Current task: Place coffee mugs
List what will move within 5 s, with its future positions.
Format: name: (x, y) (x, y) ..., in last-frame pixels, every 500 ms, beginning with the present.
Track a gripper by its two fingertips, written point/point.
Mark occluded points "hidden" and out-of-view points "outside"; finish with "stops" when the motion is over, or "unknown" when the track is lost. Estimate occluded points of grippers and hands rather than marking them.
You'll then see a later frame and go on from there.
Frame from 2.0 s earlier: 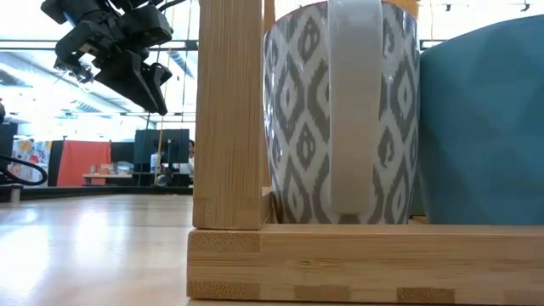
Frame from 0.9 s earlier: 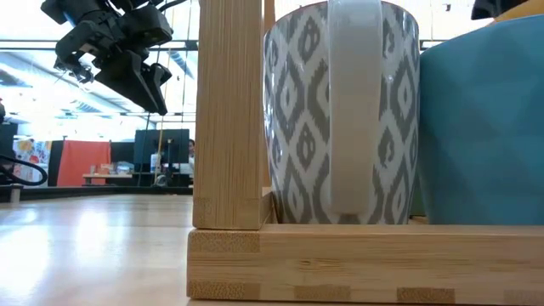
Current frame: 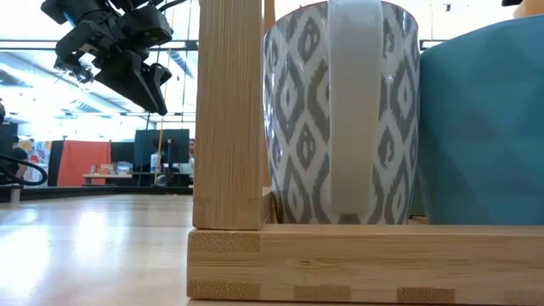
right gripper: (524, 24)/(541, 24) outside outside outside outside outside outside outside outside outside (504, 85)/(536, 88)

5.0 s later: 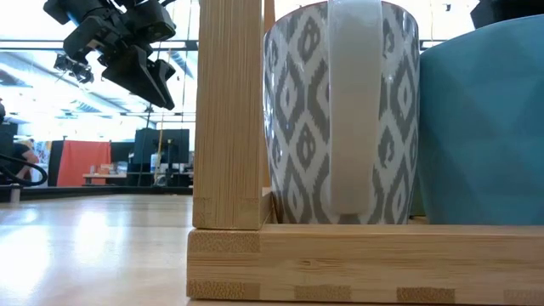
left gripper: (170, 110)/(174, 106) (196, 72)/(201, 68) (175, 22)/(179, 18) (146, 40)/(150, 35) (130, 63)/(133, 59) (133, 89)/(137, 85) stops
right gripper: (504, 85)/(536, 88) (452, 37)/(461, 39) (399, 15)/(406, 17) (417, 13)/(422, 9) (433, 14)/(435, 6) (441, 22)/(445, 13) (439, 36)/(444, 29) (434, 45)/(439, 48) (436, 72)/(447, 77) (441, 92)/(454, 97) (445, 104)/(459, 108)

